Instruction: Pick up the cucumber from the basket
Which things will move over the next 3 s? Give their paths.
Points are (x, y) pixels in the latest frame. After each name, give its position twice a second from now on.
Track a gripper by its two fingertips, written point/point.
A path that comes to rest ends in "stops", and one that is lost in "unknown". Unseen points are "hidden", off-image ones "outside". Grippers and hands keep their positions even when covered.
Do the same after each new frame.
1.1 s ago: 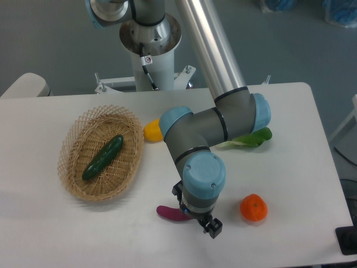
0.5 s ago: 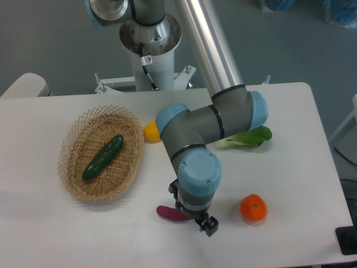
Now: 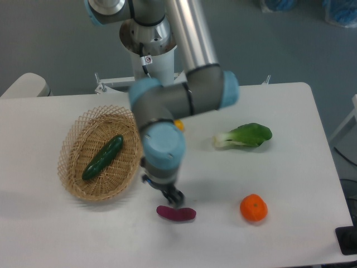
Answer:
dark green cucumber: (103, 157) (103, 157) (103, 157) (103, 158) (110, 160) (126, 164) (164, 184)
gripper: (172, 201)/(152, 175) (129, 165)/(111, 142) (112, 157)/(95, 136) (116, 160)/(104, 145) (114, 157)/(110, 152) (135, 160)/(130, 154) (170, 178)/(165, 173)

